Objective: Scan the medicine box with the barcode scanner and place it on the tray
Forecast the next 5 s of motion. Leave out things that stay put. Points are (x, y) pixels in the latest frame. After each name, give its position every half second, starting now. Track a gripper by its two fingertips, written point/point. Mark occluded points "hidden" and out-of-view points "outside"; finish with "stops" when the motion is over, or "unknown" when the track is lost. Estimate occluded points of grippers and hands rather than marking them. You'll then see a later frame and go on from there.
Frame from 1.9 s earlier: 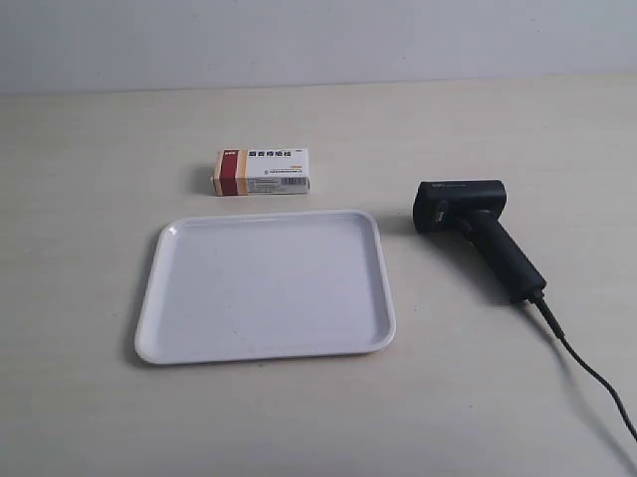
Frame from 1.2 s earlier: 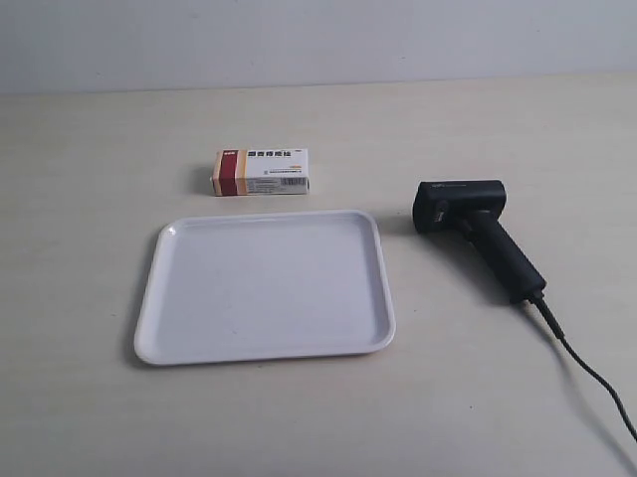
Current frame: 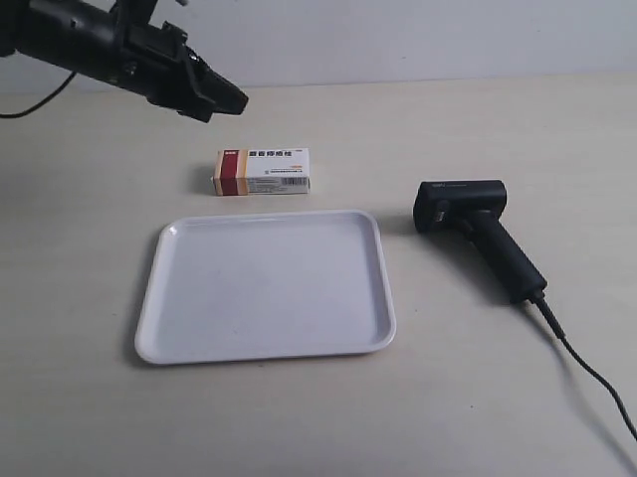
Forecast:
white and red medicine box: (262, 172) (262, 172) (272, 153) (256, 179) (240, 205) (238, 228) (250, 246) (251, 233) (254, 220) (245, 238) (257, 250)
black barcode scanner: (480, 236) (480, 236) (480, 236) (480, 236) (480, 236) (484, 231) (497, 240) (521, 227) (535, 229) (528, 242) (526, 254)
robot's left gripper: (241, 99)/(250, 108) (249, 137)/(277, 186) (265, 139)/(277, 169) (261, 115)/(262, 164) (245, 185)/(247, 233) (245, 208)/(246, 255) (259, 231)/(255, 276) (258, 210)/(258, 254) (257, 202)/(253, 243) (253, 223)/(247, 260) (250, 236)/(239, 275)
robot's right gripper: outside outside outside (550, 155)/(585, 155) (448, 219)/(518, 206) (456, 228)/(497, 212) (467, 238)/(507, 210) (491, 231)/(536, 205) (508, 215)/(559, 190) (487, 248)/(531, 223) (464, 270)/(503, 241)

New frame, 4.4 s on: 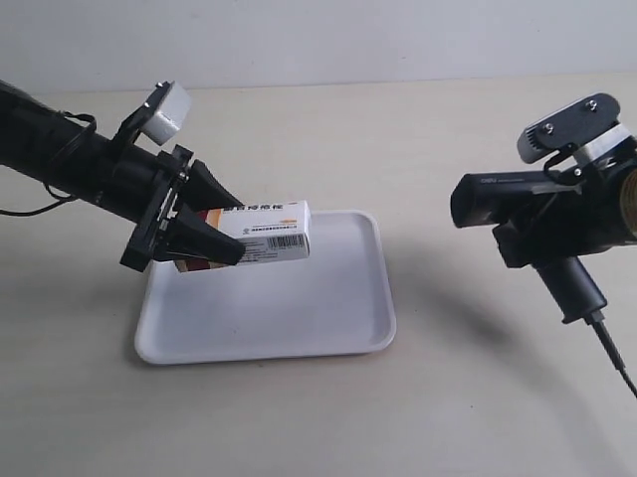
white and red medicine box: (243, 236) (255, 247) (266, 259) (277, 267) (282, 261) stops
black barcode scanner: (529, 240) (526, 251) (524, 263) (521, 273) (511, 275) (515, 273) (521, 271) stops
robot's left gripper: (252, 222)/(247, 260) (250, 236)/(239, 275) (250, 236)/(239, 275) (281, 252)/(287, 290) (277, 243)/(290, 300) (231, 147)/(260, 210) (90, 127)/(92, 128) outside outside outside outside
robot's right gripper: (494, 236)/(541, 210) (464, 268)/(503, 239) (488, 261)/(531, 235) (489, 273)/(533, 253) (465, 273)/(519, 256) (500, 128)/(582, 111) outside outside outside outside outside

